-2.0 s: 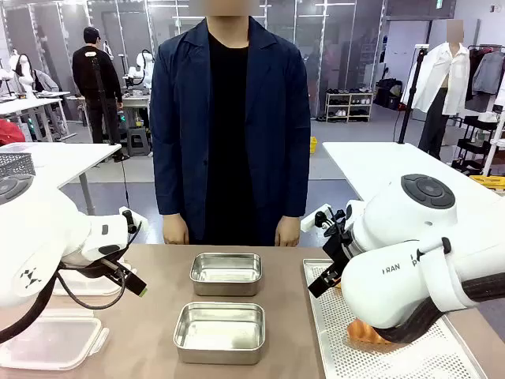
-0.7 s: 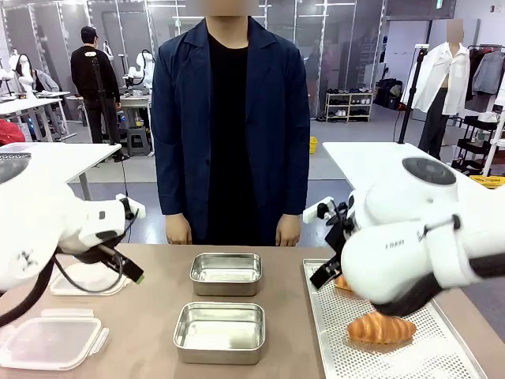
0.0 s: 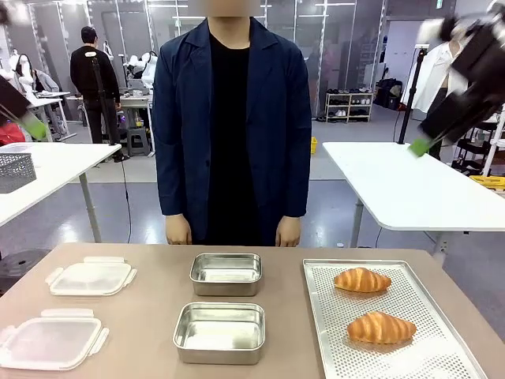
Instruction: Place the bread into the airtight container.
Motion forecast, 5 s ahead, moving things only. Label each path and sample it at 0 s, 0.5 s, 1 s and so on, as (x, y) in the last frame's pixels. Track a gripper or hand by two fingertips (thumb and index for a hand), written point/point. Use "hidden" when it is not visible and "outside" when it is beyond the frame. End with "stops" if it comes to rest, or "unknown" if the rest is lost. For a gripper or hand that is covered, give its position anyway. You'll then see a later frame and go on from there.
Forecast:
robot's left gripper: (49, 145)/(19, 134) outside outside outside stops
robot's right gripper: (441, 145)/(409, 156) outside outside outside (494, 124)/(500, 159) (415, 197)/(434, 229) (397, 250)/(414, 283) (396, 249)/(413, 282) (388, 265)/(405, 297) (378, 298)/(394, 329) (378, 309)/(393, 339)

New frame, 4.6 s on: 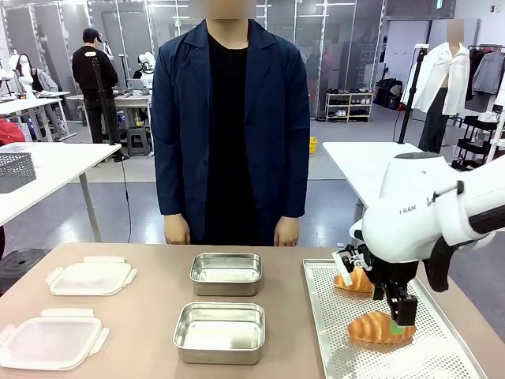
golden croissant: (381, 328) (381, 328) (378, 325) (361, 314) (344, 302) (284, 300) (231, 308) (218, 314) (218, 324) (219, 330) (219, 330)
hand on the left: (189, 245)/(183, 250) (189, 245)/(183, 250) (189, 245)/(183, 250) (190, 245)/(183, 250) (190, 245)/(184, 250) (190, 244)/(184, 250) (189, 244)/(183, 249) (190, 244)/(183, 249) (193, 244)/(186, 249) (198, 243)/(192, 249) (205, 242)/(199, 249)
hand on the right: (275, 246)/(281, 252) (275, 246)/(281, 252) (275, 246)/(281, 252) (275, 246)/(281, 252) (275, 246)/(282, 251) (275, 246)/(282, 251) (276, 246)/(282, 251) (277, 246)/(283, 251) (280, 246)/(286, 251) (286, 246)/(292, 251) (294, 246)/(300, 252)
robot's right gripper: (378, 302)/(394, 333) (378, 310)/(392, 340) (374, 318)/(384, 343) (376, 321)/(382, 339) (364, 304)/(370, 320) (284, 297)/(284, 312) (227, 306)/(222, 321) (220, 309)/(213, 331) (222, 302)/(213, 330) stops

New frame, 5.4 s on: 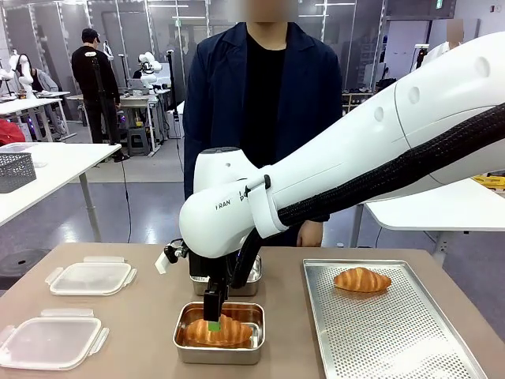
clear plastic lid: (49, 342) (49, 342) (49, 342) (56, 333) (90, 290) (137, 263) (216, 301) (219, 327) stops
hand on the left: (210, 239)/(204, 246) (207, 238)/(200, 243) (178, 240)/(172, 246) (114, 243)/(100, 250) (90, 243)/(82, 254) (91, 253)/(86, 266) (170, 295)/(162, 305) (172, 318)/(164, 325) (167, 295)/(164, 301) (163, 271)/(164, 277) (158, 248)/(164, 253)
hand on the right: (298, 246)/(304, 252) (289, 245)/(295, 252) (243, 245)/(248, 253) (164, 243)/(161, 256) (165, 237)/(162, 250) (184, 244)/(183, 258) (260, 300)/(264, 314) (264, 321)/(268, 339) (281, 295)/(282, 311) (298, 268)/(297, 283) (315, 242)/(311, 255)
robot's right gripper: (223, 301)/(213, 330) (239, 268)/(225, 290) (339, 210)/(323, 226) (452, 190)/(426, 205) outside outside (455, 230)/(440, 260) (420, 228)/(403, 241) outside outside outside

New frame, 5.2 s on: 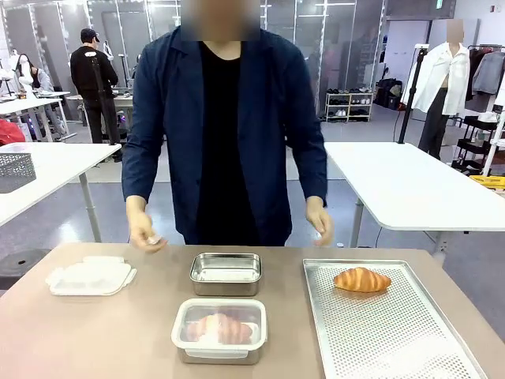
hand on the left: (156, 239)/(164, 244) (190, 234)/(185, 241) (191, 241)/(185, 248) (205, 232)/(201, 237) (210, 233)/(206, 240) (189, 235)/(185, 241) (188, 241)/(182, 246) (192, 240)/(187, 246) (194, 236)/(190, 243) (200, 235)/(196, 241) (202, 238)/(198, 244)
hand on the right: (322, 231)/(317, 244) (293, 236)/(295, 242) (283, 243)/(288, 249) (295, 237)/(298, 244) (297, 237)/(300, 243) (279, 240)/(283, 247) (270, 243)/(276, 249) (273, 243)/(278, 249) (275, 242)/(280, 248) (277, 242)/(282, 248) (281, 240)/(284, 246)
robot's right gripper: outside outside outside (451, 222)/(467, 263) (405, 244)/(424, 282) (408, 238)/(428, 277) (391, 236)/(409, 269) (371, 234)/(384, 260) (367, 234)/(378, 259) (367, 234)/(378, 259) (361, 252)/(368, 275)

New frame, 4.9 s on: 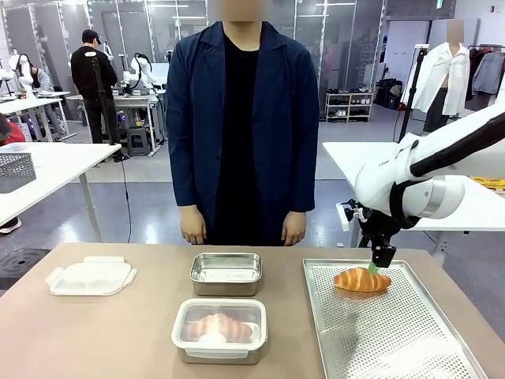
golden croissant: (362, 280) (362, 280) (361, 277) (360, 274) (329, 261) (277, 239) (238, 243) (229, 258) (227, 274) stops
hand on the left: (205, 238)/(201, 244) (191, 238)/(187, 245) (189, 239)/(184, 246) (190, 240)/(185, 247) (193, 240)/(188, 246) (196, 238)/(192, 244) (194, 239)/(190, 245) (184, 240)/(179, 246) (172, 241)/(166, 248) (166, 242)/(161, 248) (161, 242)/(155, 248)
hand on the right: (282, 239)/(286, 246) (273, 242)/(278, 248) (271, 243)/(276, 249) (271, 243)/(277, 249) (273, 242)/(279, 248) (276, 241)/(281, 247) (274, 241)/(279, 248) (265, 243)/(270, 249) (255, 244)/(260, 250) (250, 244)/(256, 250) (246, 244)/(251, 250)
robot's right gripper: (363, 248)/(370, 272) (358, 261)/(364, 283) (355, 275)/(361, 292) (357, 279)/(359, 286) (340, 252)/(341, 258) (277, 237)/(276, 243) (232, 247)/(230, 253) (228, 246)/(223, 262) (232, 243)/(226, 261) stops

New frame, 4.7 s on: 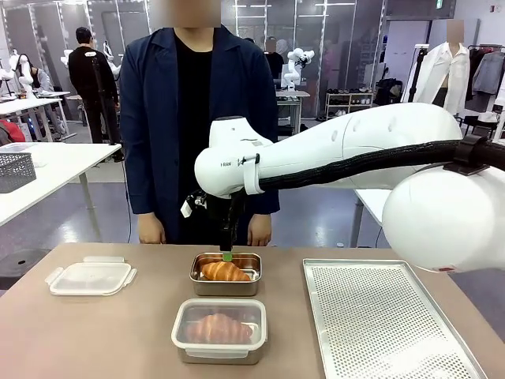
clear plastic lid: (91, 277) (91, 277) (91, 277) (91, 277) (110, 258) (184, 242) (223, 259) (226, 268) stops
hand on the left: (164, 242)/(159, 249) (159, 241)/(153, 248) (140, 236)/(137, 242) (92, 249)/(87, 258) (75, 250)/(71, 260) (149, 240)/(146, 249) (188, 256)/(182, 265) (215, 271)/(202, 283) (219, 271)/(205, 287) (199, 263)/(189, 282) (190, 239)/(188, 251)
hand on the right: (249, 244)/(254, 250) (244, 243)/(250, 250) (226, 241)/(231, 249) (171, 247)/(176, 261) (150, 239)/(148, 257) (223, 232)/(221, 242) (257, 254)/(263, 264) (237, 268)/(247, 283) (235, 267)/(243, 285) (253, 263)/(258, 282) (296, 235)/(293, 248)
robot's right gripper: (232, 242)/(227, 260) (233, 242)/(228, 260) (234, 236)/(229, 254) (261, 185)/(251, 199) (321, 168)/(314, 181) (387, 170)/(378, 186) (457, 147)/(432, 162) (463, 147)/(434, 161) stops

